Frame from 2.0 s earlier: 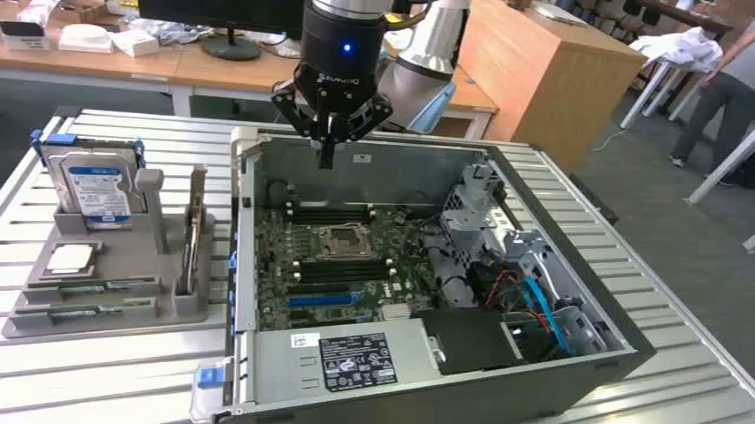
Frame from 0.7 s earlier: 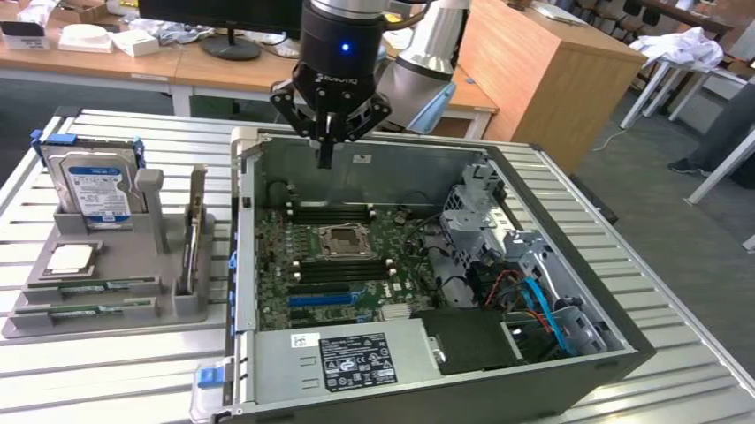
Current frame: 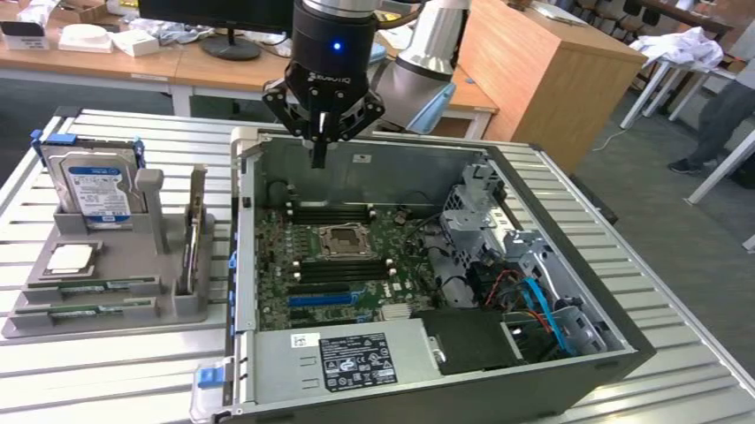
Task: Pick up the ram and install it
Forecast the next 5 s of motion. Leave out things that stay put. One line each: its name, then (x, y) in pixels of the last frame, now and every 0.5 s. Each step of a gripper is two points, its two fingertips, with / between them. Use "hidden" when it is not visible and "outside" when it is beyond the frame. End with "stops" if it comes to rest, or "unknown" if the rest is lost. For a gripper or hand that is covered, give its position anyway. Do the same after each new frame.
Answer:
black two-finger robot gripper: (315, 167)/(322, 167) (308, 167)/(315, 167) (301, 167)/(308, 167) (293, 166)/(300, 166) (285, 166)/(292, 166) (277, 166)/(284, 166) (270, 166)/(277, 166) (262, 166)/(269, 166) (253, 166)/(260, 166) (244, 165)/(251, 165) (233, 165)/(241, 165)

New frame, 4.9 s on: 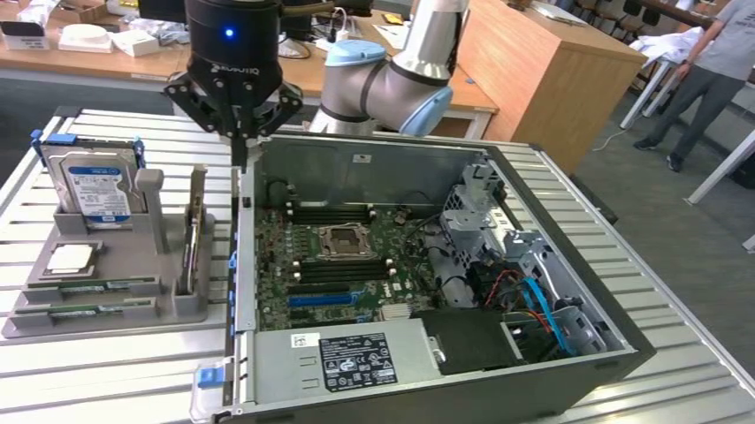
black two-finger robot gripper: (236, 165)/(243, 165) (223, 165)/(231, 165) (213, 165)/(221, 165) (202, 165)/(210, 165) (190, 164)/(198, 164) (176, 164)/(184, 164) (163, 164)/(171, 164) (151, 164)/(159, 164) (138, 164)/(146, 164) (124, 164)/(133, 164) (111, 164)/(119, 164)

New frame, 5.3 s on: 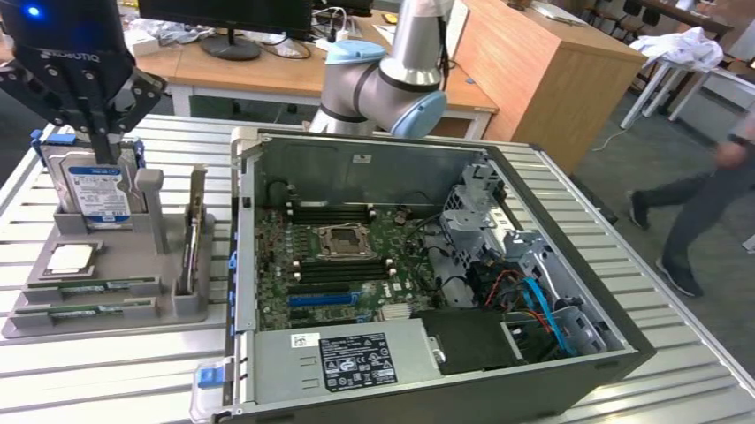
black two-finger robot gripper: (103, 164)/(111, 164) (90, 163)/(99, 163) (78, 163)/(86, 163) (66, 163)/(74, 163) (53, 163)/(61, 163) (50, 164)/(58, 164) (49, 166)/(57, 166) (48, 169)/(56, 169) stops

